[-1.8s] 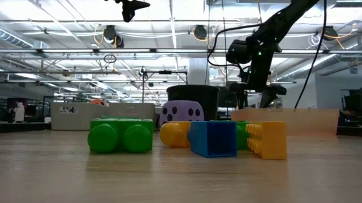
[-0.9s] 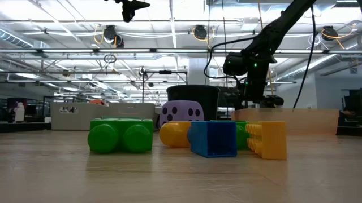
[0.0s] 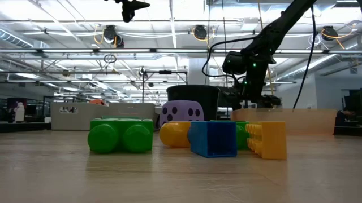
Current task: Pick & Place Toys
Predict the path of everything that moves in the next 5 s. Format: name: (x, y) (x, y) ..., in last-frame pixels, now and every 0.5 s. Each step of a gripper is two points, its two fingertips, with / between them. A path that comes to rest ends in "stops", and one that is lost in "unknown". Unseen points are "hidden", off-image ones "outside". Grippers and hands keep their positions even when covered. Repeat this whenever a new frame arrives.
robot's left gripper: (150, 5)/outside (149, 5)/outside (149, 5)/outside (150, 5)/outside (152, 5)/outside (162, 10)/outside (180, 13)/outside (174, 40)/(186, 23) (172, 86)/(184, 77) (168, 102)/(181, 95) (172, 108)/(184, 99)
robot's right gripper: (236, 121)/(254, 122) (237, 121)/(253, 122) (235, 121)/(256, 122) (232, 106)/(252, 110) (206, 64)/(220, 79) (191, 16)/(195, 40) (220, 30)/(224, 52) (242, 49)/(242, 68) (254, 40)/(255, 71) stops

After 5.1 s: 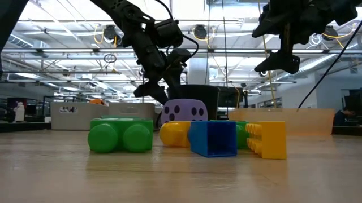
purple foam die: (184, 118) (192, 118) (191, 116) (193, 117) (194, 118) (194, 118) (194, 118) (195, 118) (202, 118) (204, 118) (205, 118)
robot's left gripper: (172, 108)/(183, 100) (177, 104)/(178, 103) (175, 98)/(175, 98) (169, 91)/(170, 90) (176, 86)/(184, 77) (175, 90)/(190, 70) (178, 94)/(194, 75) (179, 109)/(197, 91) (184, 124)/(204, 101) (186, 121)/(198, 107) (189, 118)/(200, 105)

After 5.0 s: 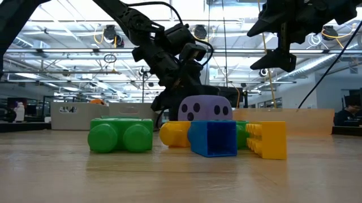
purple foam die: (205, 118) (194, 116) (189, 115) (186, 116) (184, 117) (183, 118) (183, 118) (183, 118) (184, 118) (188, 115) (197, 116)
robot's left gripper: (189, 118)/(200, 105) (186, 108)/(196, 96) (183, 101)/(190, 94) (175, 95)/(177, 92) (177, 93)/(177, 92) (175, 95)/(177, 94) (169, 100)/(181, 90) (169, 100)/(185, 84) (163, 113)/(181, 97) (173, 117)/(191, 97) (181, 121)/(200, 100)

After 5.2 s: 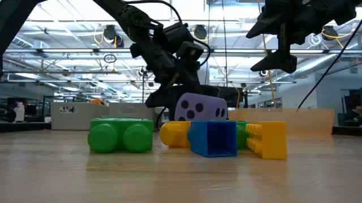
purple foam die: (201, 116) (204, 118) (204, 118) (204, 118) (192, 117) (182, 116) (179, 118) stops
robot's left gripper: (182, 120)/(199, 101) (187, 115)/(196, 106) (187, 115)/(195, 106) (187, 112)/(194, 103) (175, 99)/(180, 94) (172, 100)/(176, 96) (166, 102)/(166, 102) (165, 103)/(167, 101) (171, 102)/(180, 89) (164, 103)/(175, 89) (163, 93)/(175, 79)

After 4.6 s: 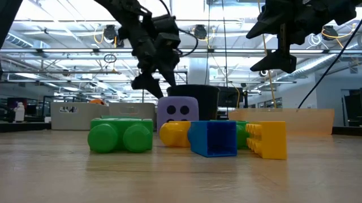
purple foam die: (178, 117) (178, 117) (178, 117) (178, 117) (180, 117) (185, 117) (191, 117) stops
robot's left gripper: (163, 100)/(174, 86) (162, 93)/(176, 79) (155, 96)/(174, 86) (158, 98)/(178, 86) (160, 111)/(180, 97) (170, 107)/(190, 92) (170, 114)/(191, 100) (167, 115)/(187, 103) (171, 113)/(183, 105) (170, 114)/(179, 108) (173, 113)/(180, 108)

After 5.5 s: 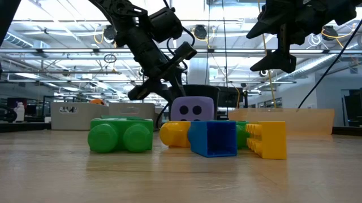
purple foam die: (192, 117) (191, 111) (178, 114) (165, 118) stops
robot's left gripper: (176, 110)/(181, 106) (181, 97)/(184, 94) (174, 81)/(174, 81) (161, 64)/(162, 63) (179, 44)/(183, 34) (177, 48)/(184, 16) (170, 58)/(171, 42) (164, 82)/(158, 73) (168, 90)/(165, 85) (174, 98)/(173, 93) (170, 102)/(167, 99)
robot's right gripper: (247, 39)/(251, 70) (247, 39)/(251, 70) (246, 40)/(251, 70) (246, 40)/(251, 70) (246, 40)/(251, 70) (245, 42)/(250, 71) (255, 68)/(264, 95) (243, 48)/(249, 78) stops

